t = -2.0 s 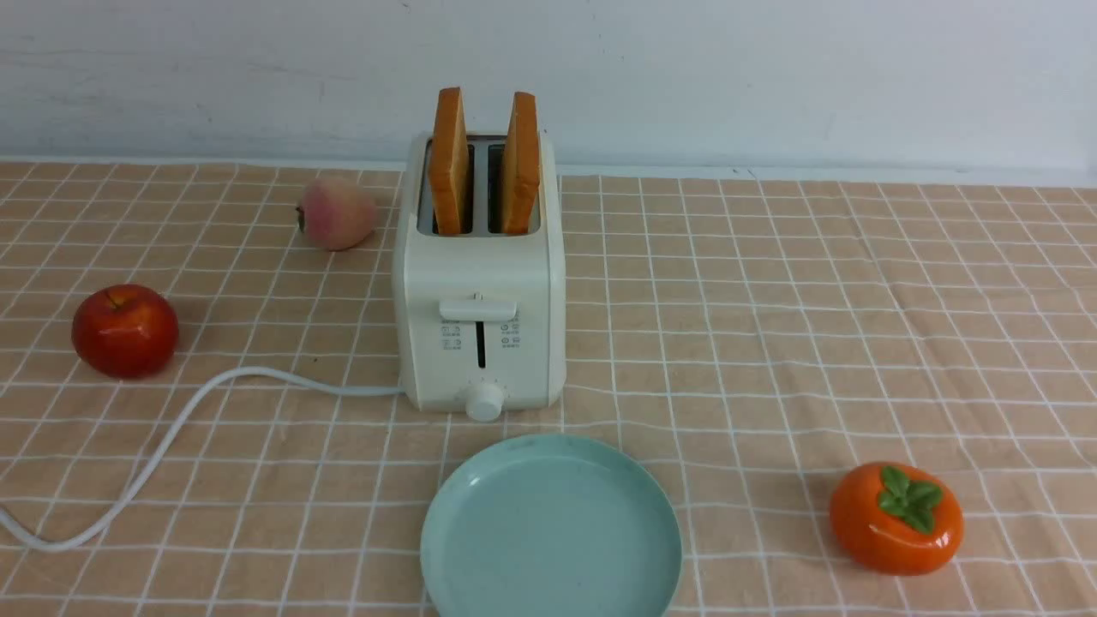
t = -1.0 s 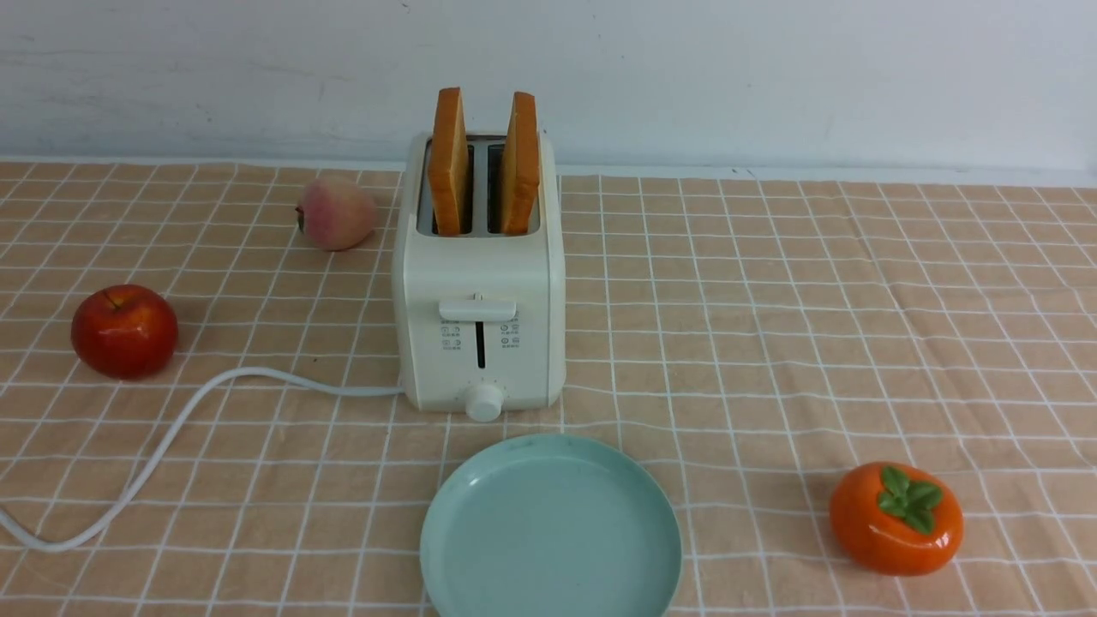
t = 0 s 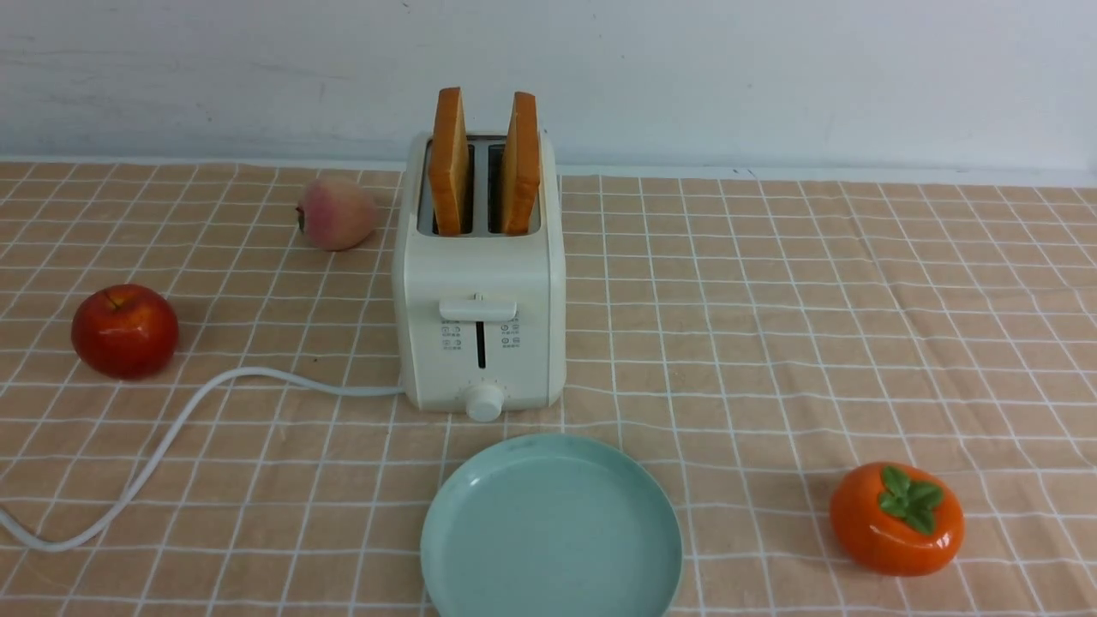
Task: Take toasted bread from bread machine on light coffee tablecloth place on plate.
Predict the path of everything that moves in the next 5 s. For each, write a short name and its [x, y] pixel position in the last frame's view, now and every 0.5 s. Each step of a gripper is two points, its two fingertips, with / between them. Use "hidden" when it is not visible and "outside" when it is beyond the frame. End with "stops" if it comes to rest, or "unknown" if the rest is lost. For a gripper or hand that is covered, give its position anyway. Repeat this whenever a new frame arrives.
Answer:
toasted bread slice: [521, 177] [521, 177] [521, 177] [521, 177] [521, 177] [522, 177] hidden hidden [595, 396] [574, 529] [593, 542]
robot's left gripper: outside outside outside [127, 294]/[177, 293] [143, 409]/[192, 405] [140, 418]/[190, 414] [140, 418]/[190, 414] [160, 426]/[208, 419] [163, 426]/[211, 420] [166, 428]/[215, 421] [179, 437]/[227, 429]
robot's right gripper: outside outside outside [826, 297]/[864, 296] [556, 139]/[605, 139] [496, 169]/[552, 169] outside outside [624, 395]/[635, 404] [593, 515]/[620, 524] [655, 447]/[722, 425]

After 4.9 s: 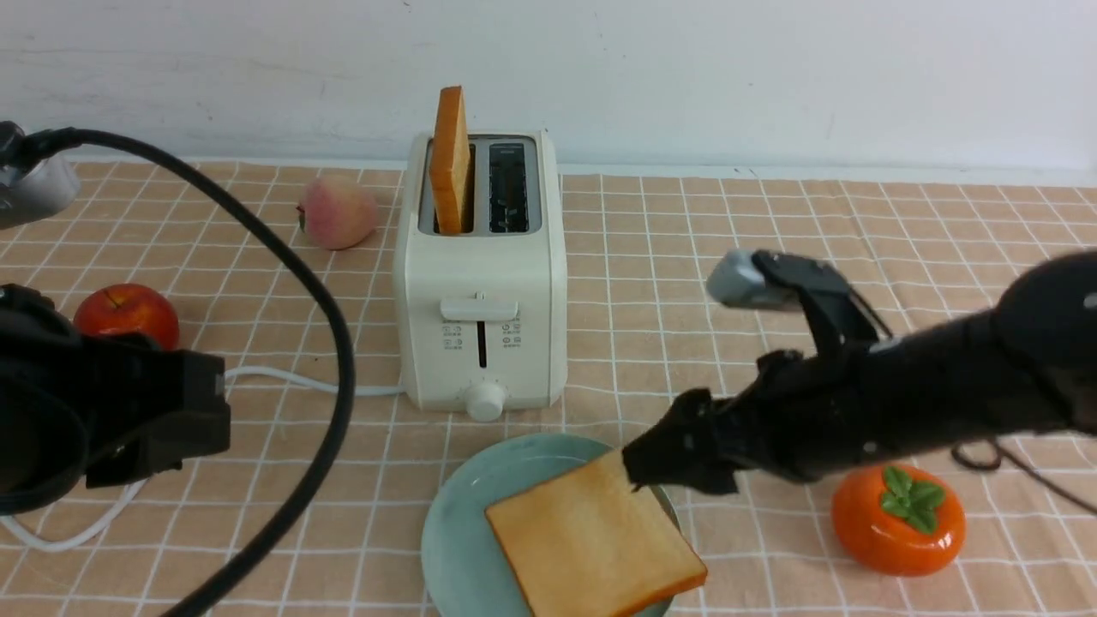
toasted bread slice: [449, 173] [449, 173] [449, 173] [444, 173] [374, 40] [464, 210] [519, 440] [524, 499] [510, 517] stops
robot's left gripper: [175, 435]/[223, 427] [227, 250]/[274, 252] [335, 86]/[404, 77] [421, 180]/[470, 178] [384, 5]/[398, 4] [337, 50]/[353, 50] [506, 463]/[515, 457] [474, 505]/[526, 481] [314, 438]/[386, 435] [167, 354]/[167, 354] [52, 528]/[52, 528]
robot's right gripper: [620, 476]/[688, 462] [848, 262]/[905, 243] [857, 286]/[889, 276] [863, 290]/[899, 279] [864, 290]/[903, 278] [866, 290]/[906, 276] [866, 308]/[906, 295] [866, 311]/[906, 297] [875, 307]/[915, 293] [963, 271]/[966, 271] [1092, 529]/[1092, 529]

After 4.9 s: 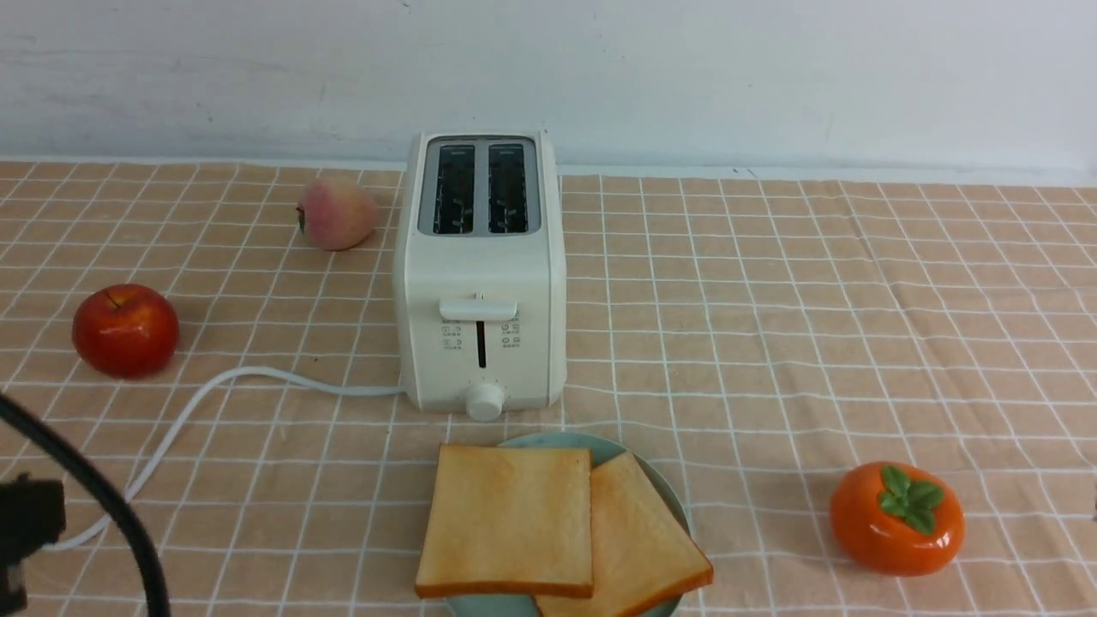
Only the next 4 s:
robot's left gripper: [45, 486]/[45, 486] [60, 509]/[60, 509] [51, 510]/[51, 510] outside outside outside stops
robot's right gripper: outside [1060, 546]/[1061, 546] [1059, 547]/[1062, 546] [1059, 547]/[1062, 545] [1057, 548]/[1064, 545] [1056, 549]/[1065, 544] outside outside outside

